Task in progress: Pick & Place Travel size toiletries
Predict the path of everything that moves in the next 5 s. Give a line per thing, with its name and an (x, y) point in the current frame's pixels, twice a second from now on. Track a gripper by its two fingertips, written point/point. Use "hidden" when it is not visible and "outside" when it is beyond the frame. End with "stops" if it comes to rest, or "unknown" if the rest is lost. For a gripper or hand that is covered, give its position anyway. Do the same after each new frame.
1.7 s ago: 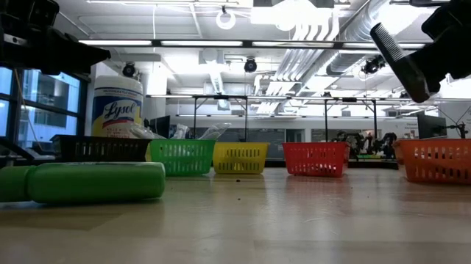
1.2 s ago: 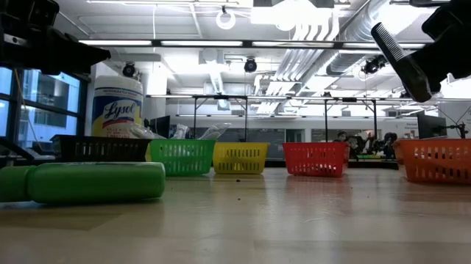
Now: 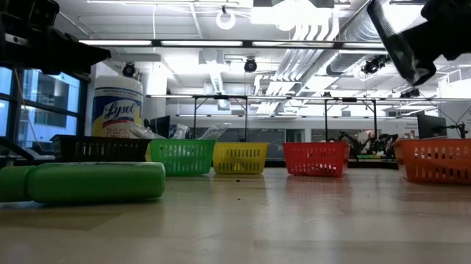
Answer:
black comb in clear wrapper: (395, 42) (345, 49) (317, 64) (322, 91) (328, 119) (327, 137) (328, 142) (324, 145) (320, 149) (315, 156) (313, 161)
robot's right gripper: (390, 42)/(390, 42) (344, 40)/(344, 40) (305, 68)/(305, 68) (308, 119)/(308, 119) (324, 119)/(324, 119) (327, 140)/(327, 140) (327, 135)/(327, 135) (321, 143)/(321, 143) (317, 143)/(317, 143) (314, 150)/(314, 150) (311, 151)/(313, 152)

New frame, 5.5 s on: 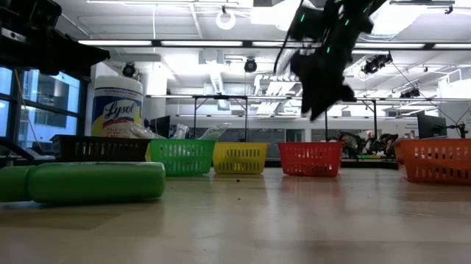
green bottle: (81, 183) (81, 183) (81, 183) (81, 183) (81, 183) (81, 183) (81, 183) (81, 183) (81, 183) (82, 182) (92, 181)
robot's left gripper: (106, 59)/(106, 59) (106, 59)/(106, 59) (106, 59)/(106, 59) (106, 58)/(106, 58) (106, 59)/(106, 59) (109, 61)/(109, 61) (126, 49)/(126, 49) (164, 27)/(164, 27) (155, 59)/(141, 43) (138, 117)/(121, 89) (109, 170)/(77, 164)
robot's right gripper: (303, 120)/(311, 125) (326, 4)/(326, 9) outside (400, 18)/(400, 18) (396, 33)/(396, 33) (395, 34)/(395, 34) (389, 36)/(389, 36) (390, 45)/(390, 45) (390, 46)/(390, 46) (390, 47)/(390, 47) (390, 50)/(390, 50)

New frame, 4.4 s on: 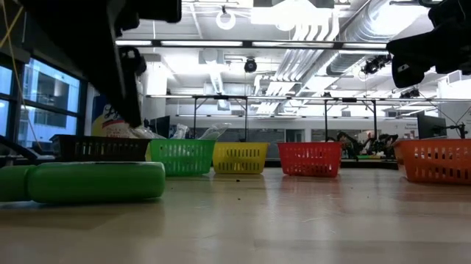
green bottle: (81, 183) (91, 181) (101, 180) (124, 124) (129, 37) (123, 22) (121, 48) (119, 59) (113, 62) (110, 55) (135, 40)
robot's left gripper: (142, 110)/(127, 84) (109, 163)/(80, 153) (119, 176)/(90, 179) (114, 155)/(91, 154) (172, 2)/outside (138, 26)/(130, 16) (130, 64)/(124, 55) (128, 68)/(121, 60) (122, 81)/(116, 74) (115, 71)/(108, 63) (135, 38)/(135, 32)

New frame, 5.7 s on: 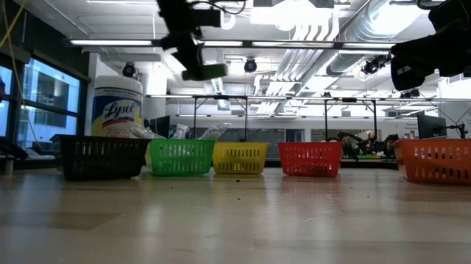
green bottle: (205, 73) (235, 84) (241, 130) (240, 139) (238, 148) stops
robot's left gripper: (198, 76)/(196, 78) (229, 84)/(222, 89) (237, 122)/(227, 127) (239, 132)/(229, 136) (238, 143)/(227, 147) (241, 142)/(223, 149) (229, 104)/(210, 112) (210, 47)/(208, 46) (189, 33)/(189, 33) (144, 46)/(144, 46) (137, 70)/(137, 70)
robot's right gripper: (394, 53)/(394, 53) (394, 56)/(394, 56) (393, 60)/(393, 60) (393, 59)/(393, 59) (392, 58)/(392, 58) (392, 57)/(392, 57) (392, 57)/(392, 57) (392, 57)/(392, 57) (379, 63)/(379, 63) (382, 61)/(382, 61) (383, 52)/(383, 52)

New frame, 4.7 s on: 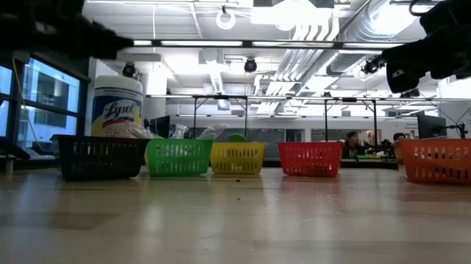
robot's left gripper: (134, 41)/(134, 41) (133, 74)/(133, 74) (119, 68)/(119, 68) (111, 72)/(111, 72) (105, 75)/(105, 75) (102, 70)/(102, 70) stops
robot's right gripper: (385, 55)/(385, 55) (384, 52)/(383, 52) (384, 54)/(384, 54) (386, 55)/(386, 55) (385, 57)/(385, 57) (392, 49)/(392, 49) (387, 58)/(387, 58) (387, 60)/(387, 60) stops

